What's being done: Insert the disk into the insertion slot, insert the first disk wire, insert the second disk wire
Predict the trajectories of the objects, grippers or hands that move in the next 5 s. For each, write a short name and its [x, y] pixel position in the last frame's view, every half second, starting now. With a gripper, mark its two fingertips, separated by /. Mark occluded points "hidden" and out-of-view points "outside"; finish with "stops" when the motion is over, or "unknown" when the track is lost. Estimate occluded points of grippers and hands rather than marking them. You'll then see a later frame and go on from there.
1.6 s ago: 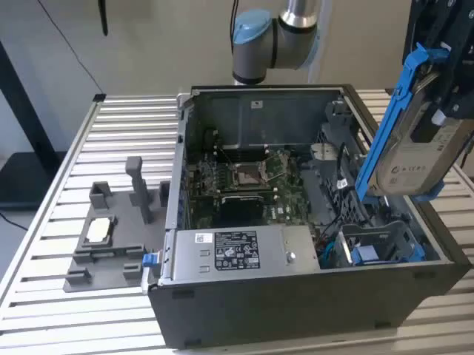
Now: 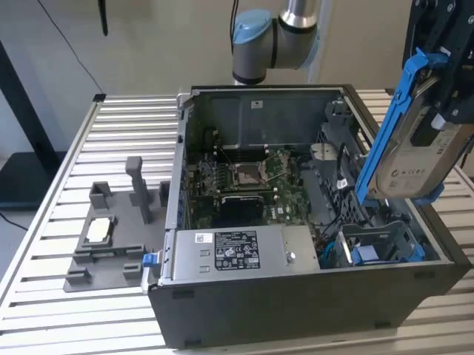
hard disk in blue caddy: [424, 133] [422, 141] [420, 150] [417, 158] [415, 165] [412, 172] [410, 179] [407, 185] [405, 191] [402, 196] [400, 200]
black Robotiq gripper: [415, 132]/[421, 143] [413, 140]/[419, 151] [411, 148]/[417, 159] [409, 156]/[415, 166] [406, 163]/[411, 173] [403, 169]/[408, 180] [401, 176]/[406, 186] [399, 182]/[404, 192] [397, 187]/[402, 197] [394, 192]/[399, 202] [391, 196]/[397, 206]

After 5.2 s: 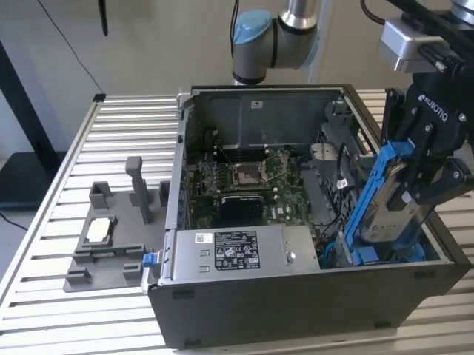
hard disk in blue caddy: [398, 202] [397, 205] [395, 207] [390, 216] [383, 228] [377, 241] [370, 253] stops
black Robotiq gripper: [390, 197]/[396, 208] [389, 200]/[394, 210] [387, 202]/[392, 212] [386, 198]/[393, 211] [385, 189]/[395, 208] [384, 181]/[397, 204] [383, 173]/[398, 201] [387, 170]/[402, 197] [392, 166]/[406, 194] stops

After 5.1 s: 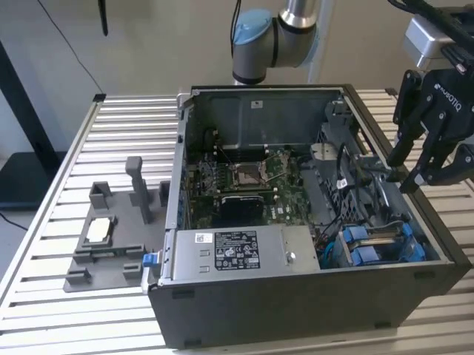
black Robotiq gripper: [393, 163]/[407, 191] [394, 166]/[406, 189] [394, 171]/[402, 187] [394, 177]/[397, 183] [394, 178]/[397, 184] [393, 179]/[396, 185] [392, 182]/[395, 188] [392, 185]/[395, 190] [391, 187]/[394, 193] [391, 191]/[394, 197] [391, 196]/[394, 202]

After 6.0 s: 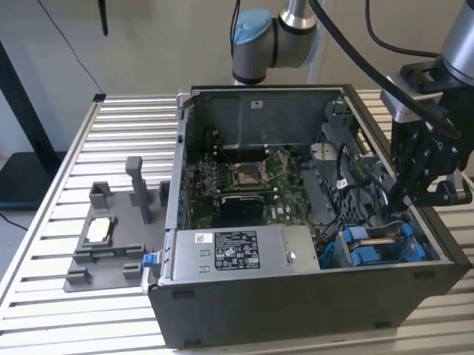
black disk wire with connector: [374, 183] [374, 184] [374, 186] [374, 188] [374, 189] [374, 190] [373, 191] stops
black Robotiq gripper: [392, 205]/[395, 211] [390, 209]/[393, 214] [389, 212]/[392, 218] [389, 214]/[392, 220] [389, 216]/[392, 222] [389, 218]/[392, 224] [389, 220]/[392, 226] [390, 222]/[393, 227] stops

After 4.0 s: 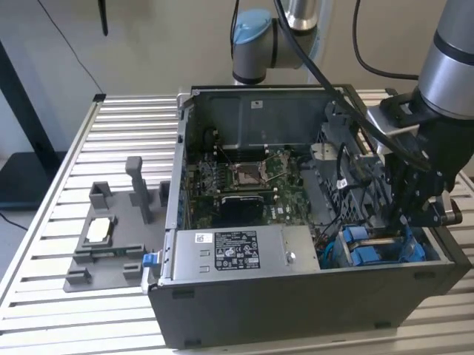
black Robotiq gripper: [390, 223]/[393, 229] [388, 224]/[391, 229] [387, 224]/[390, 230] [386, 226]/[389, 232] [389, 220]/[393, 227] [394, 209]/[400, 219] [398, 197]/[407, 212] [401, 192]/[409, 206] [403, 187]/[412, 201] [399, 183]/[408, 196] [393, 178]/[402, 192]

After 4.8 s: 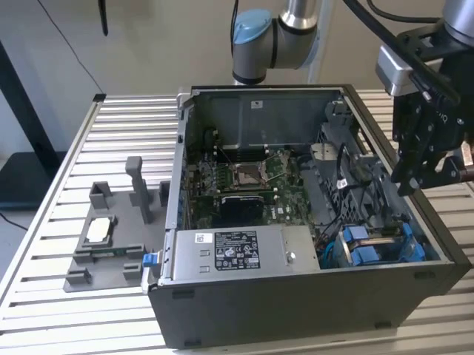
black Robotiq gripper: [396, 180]/[405, 194] [389, 175]/[397, 189] [382, 171]/[390, 185] [375, 170]/[383, 184] [369, 169]/[376, 183] [366, 170]/[373, 184] [364, 171]/[371, 185] [362, 172]/[369, 186] [360, 174]/[366, 187] stops

